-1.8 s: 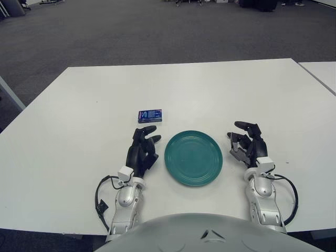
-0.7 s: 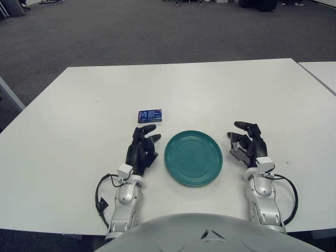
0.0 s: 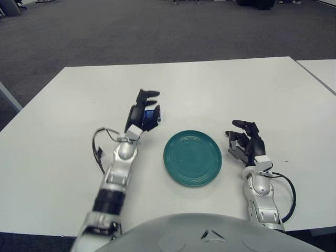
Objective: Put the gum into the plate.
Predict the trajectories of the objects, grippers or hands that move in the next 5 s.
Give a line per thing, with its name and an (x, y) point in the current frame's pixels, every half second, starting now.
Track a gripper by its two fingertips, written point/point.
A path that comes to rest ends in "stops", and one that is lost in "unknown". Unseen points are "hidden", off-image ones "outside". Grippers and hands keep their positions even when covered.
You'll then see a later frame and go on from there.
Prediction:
blue gum pack: (150, 116) (150, 116) (150, 116) (150, 116) (150, 116) (150, 115) (151, 114) (151, 115) (154, 111) (163, 102) (170, 103)
left gripper: (159, 106)/(160, 93) (170, 109)/(171, 87) (168, 116)/(170, 96) (164, 122)/(167, 103) (155, 125)/(157, 108) (151, 123)/(153, 108) (147, 122)/(151, 108) (146, 122)/(153, 108) (148, 118)/(158, 105) (157, 108)/(167, 94) (165, 109)/(176, 94)

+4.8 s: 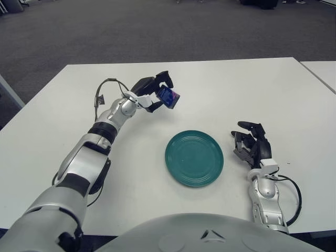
blue gum pack: (166, 96) (175, 115) (184, 133) (193, 152) (194, 156) (196, 159) (205, 153) (202, 155) stops
left gripper: (162, 102)/(172, 87) (169, 118)/(182, 106) (176, 135)/(192, 124) (183, 151)/(202, 142) (184, 153)/(204, 146) (187, 155)/(205, 148) (193, 155)/(212, 139) (193, 164)/(217, 127) (190, 160)/(214, 119) (178, 127)/(180, 101) (157, 124)/(161, 108)

